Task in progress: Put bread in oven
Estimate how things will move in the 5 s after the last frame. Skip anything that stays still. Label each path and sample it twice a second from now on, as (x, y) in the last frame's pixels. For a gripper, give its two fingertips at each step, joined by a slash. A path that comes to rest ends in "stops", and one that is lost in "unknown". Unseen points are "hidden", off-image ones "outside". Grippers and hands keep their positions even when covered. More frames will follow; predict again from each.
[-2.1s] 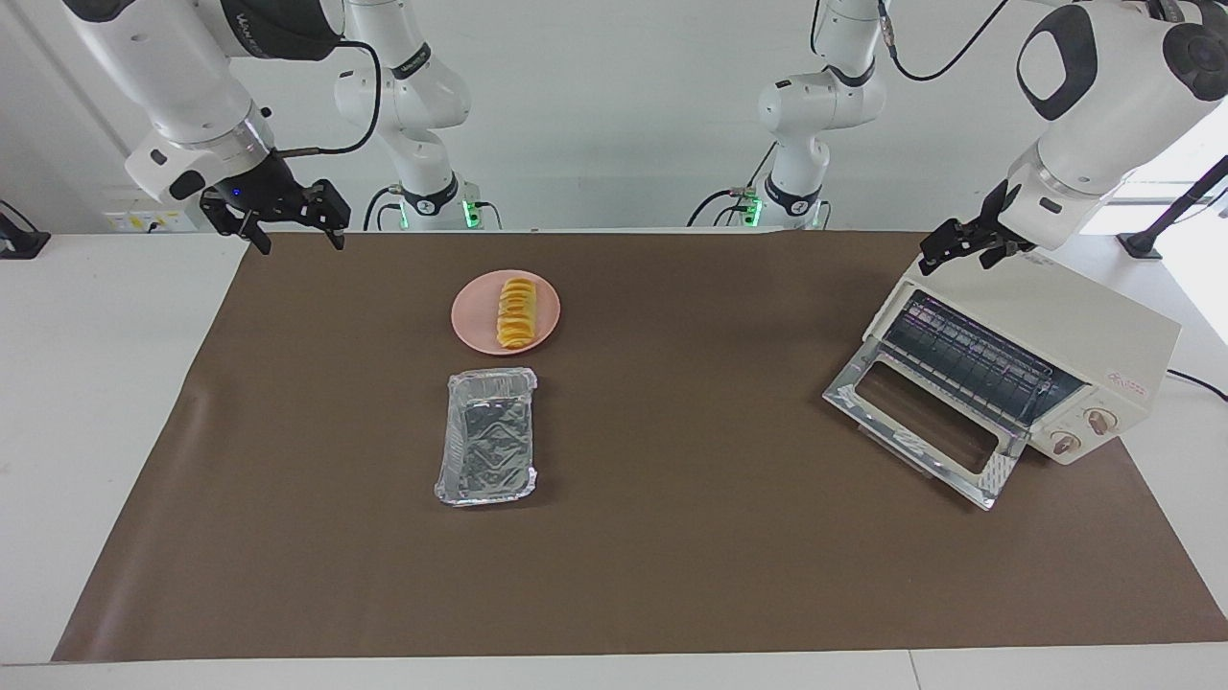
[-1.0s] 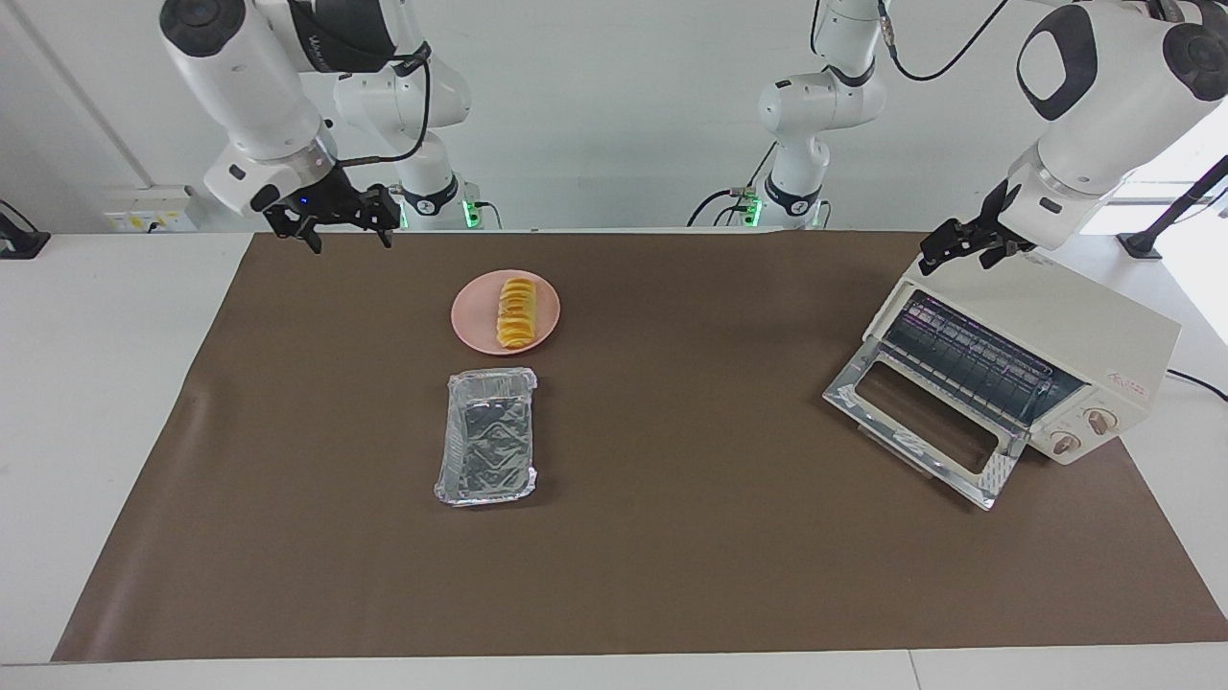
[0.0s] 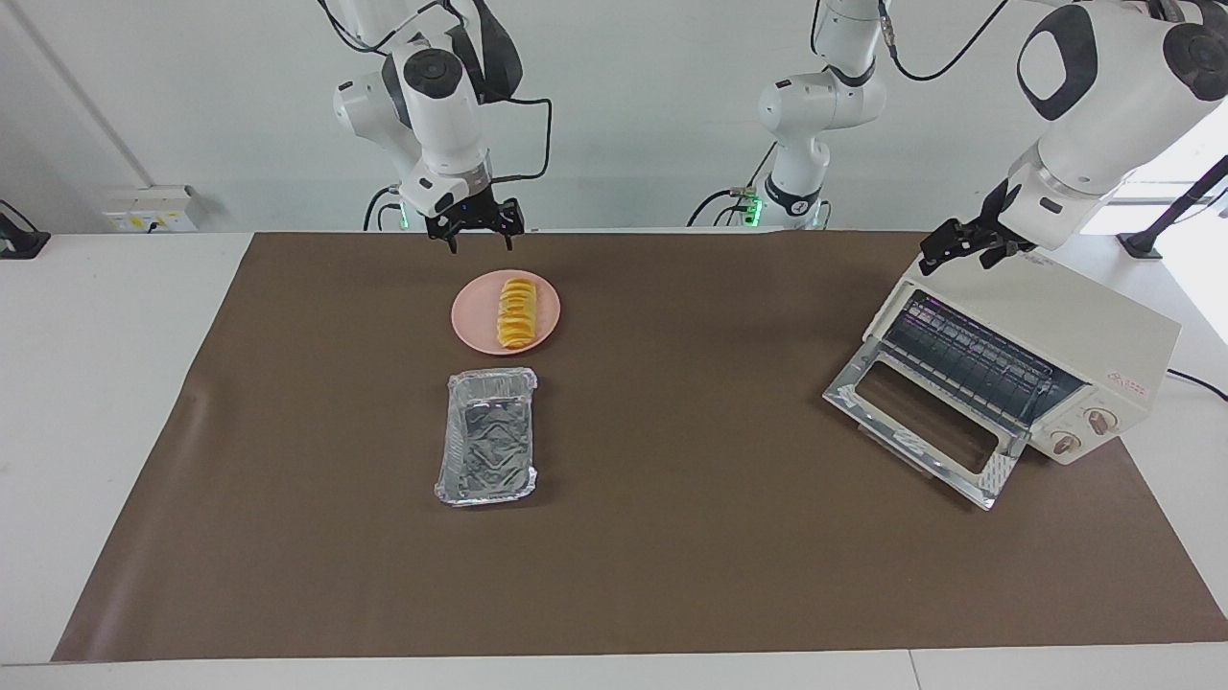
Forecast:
yellow ridged bread: (516, 312) (516, 312) (516, 312) (517, 314) (513, 314) (497, 324) (483, 393) (489, 435) stops
robot's right gripper: (456, 250)/(507, 247) (488, 280)/(535, 278) (492, 300)/(538, 298) (506, 305)/(526, 304) (518, 299)/(524, 299) (489, 297)/(496, 297) (478, 369)/(486, 368) (477, 415)/(484, 414) (482, 422)/(489, 420) (466, 422)/(503, 416) (408, 418)/(465, 413)

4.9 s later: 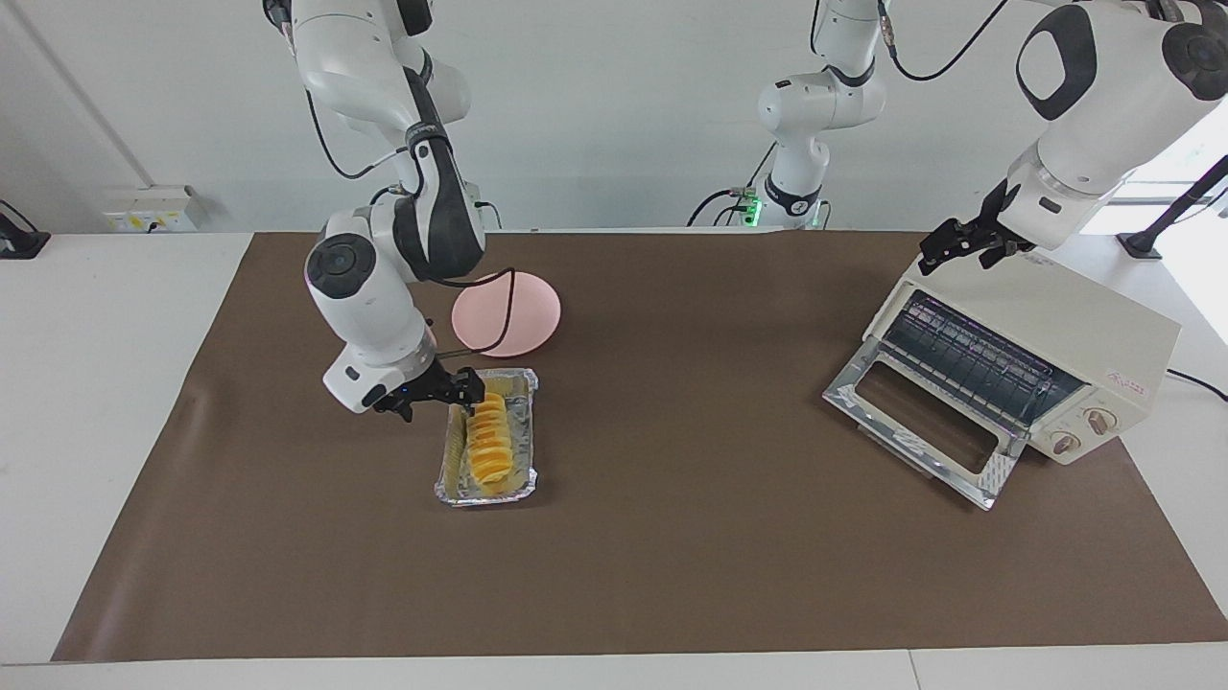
yellow ridged bread: (491, 441) (491, 441) (484, 441) (480, 442) (535, 422) (661, 381) (699, 389) stops
aluminium foil tray: (489, 437) (489, 437) (482, 435) (490, 437) (545, 418) (674, 376) (712, 384) (705, 385) stops
robot's left gripper: (928, 269)/(985, 263) (928, 269)/(985, 263) (928, 269)/(985, 263) (928, 269)/(985, 263) (928, 269)/(985, 263) (928, 269)/(985, 263) (928, 269)/(985, 263) (928, 269)/(985, 263) (928, 269)/(985, 263) (923, 269)/(981, 264) (766, 317)/(827, 318)
robot's right gripper: (412, 417)/(470, 412) (413, 429)/(466, 426) (439, 432)/(454, 431) (447, 432)/(448, 432) (490, 412)/(491, 412) (632, 360)/(633, 360) (672, 379)/(673, 379) (659, 378)/(672, 377) (607, 367)/(661, 365) (430, 311)/(491, 304) (309, 280)/(376, 268)

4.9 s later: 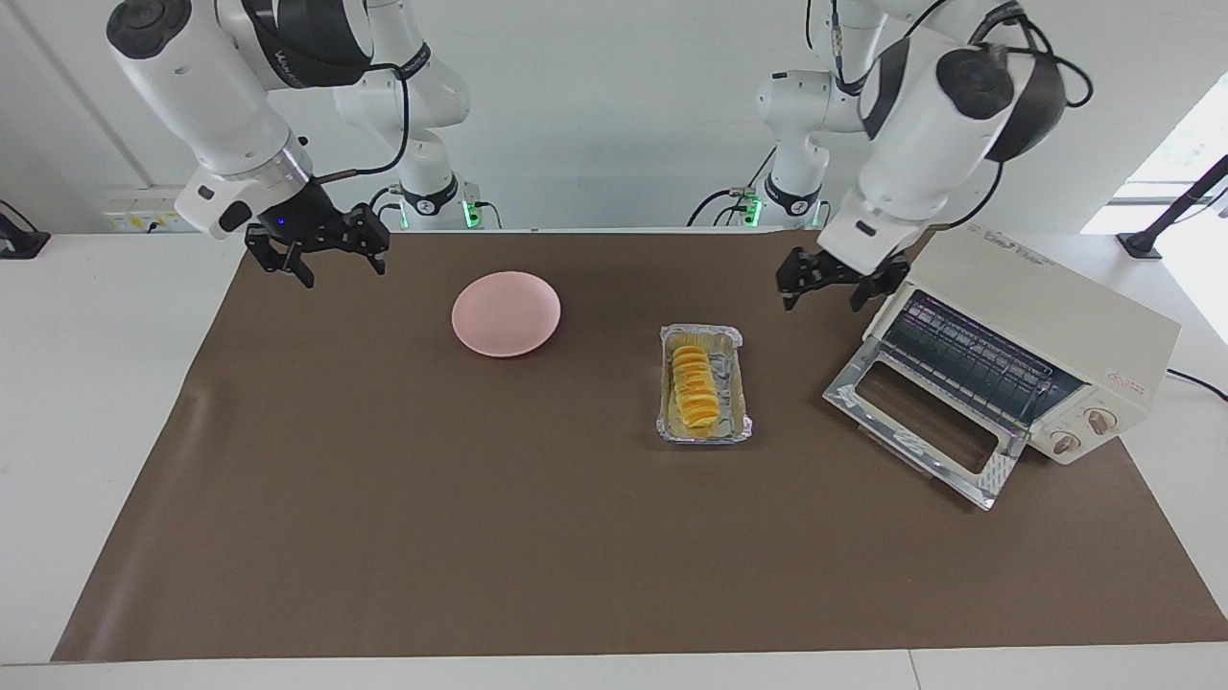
yellow ridged bread: (697, 389) (697, 389) (697, 389) (696, 389) (695, 389) (709, 392) (835, 405) (926, 396) (952, 376) (953, 369) (959, 362)
aluminium foil tray: (702, 385) (702, 385) (702, 385) (702, 385) (700, 385) (720, 388) (843, 398) (932, 390) (960, 370) (964, 364) (971, 360)
robot's left gripper: (787, 308)/(848, 309) (671, 365)/(728, 370) (642, 361)/(695, 367) (631, 369)/(680, 373) (647, 373)/(667, 374) (673, 375)/(674, 375) (803, 394)/(804, 394) (877, 392)/(878, 391) (912, 378)/(913, 378) (916, 369)/(917, 368) (933, 356)/(934, 356)
robot's right gripper: (313, 281)/(379, 270) (283, 262)/(352, 250) (257, 256)/(327, 246) stops

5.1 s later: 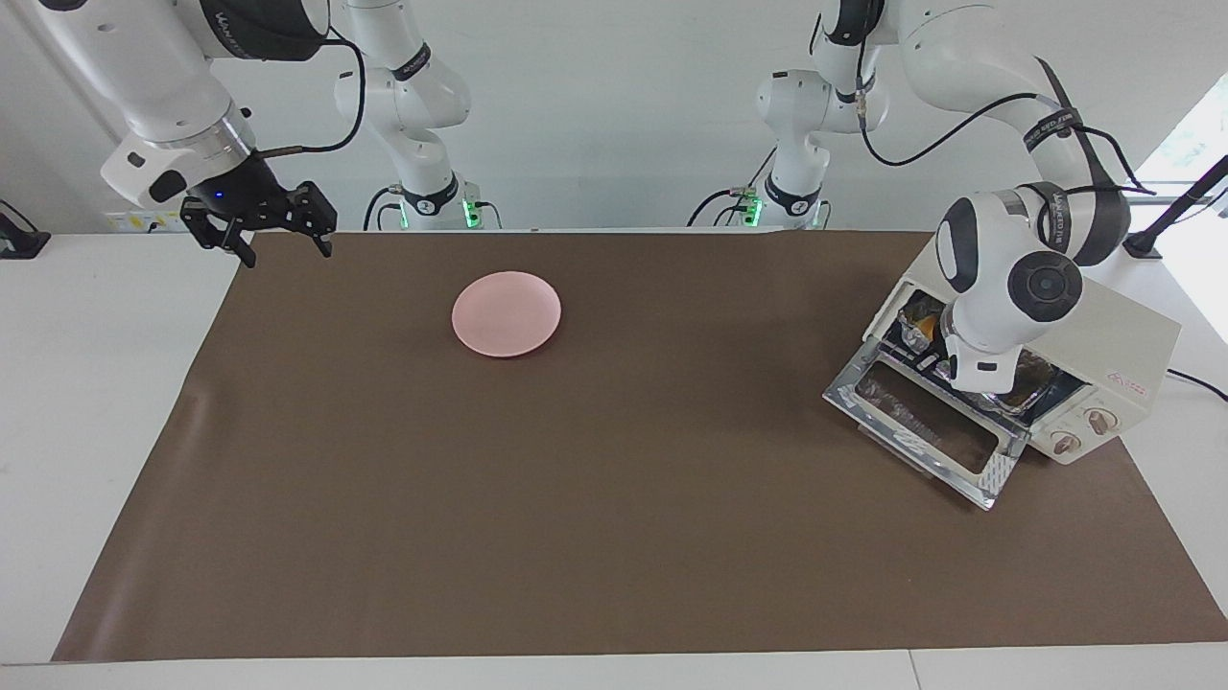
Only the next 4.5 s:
robot's left gripper: (933, 356)/(934, 356) (939, 371)/(954, 358) (926, 392)/(967, 357) (945, 379)/(996, 349) (941, 338)/(1000, 320) (949, 284)/(1007, 276) (939, 272)/(998, 268) stops

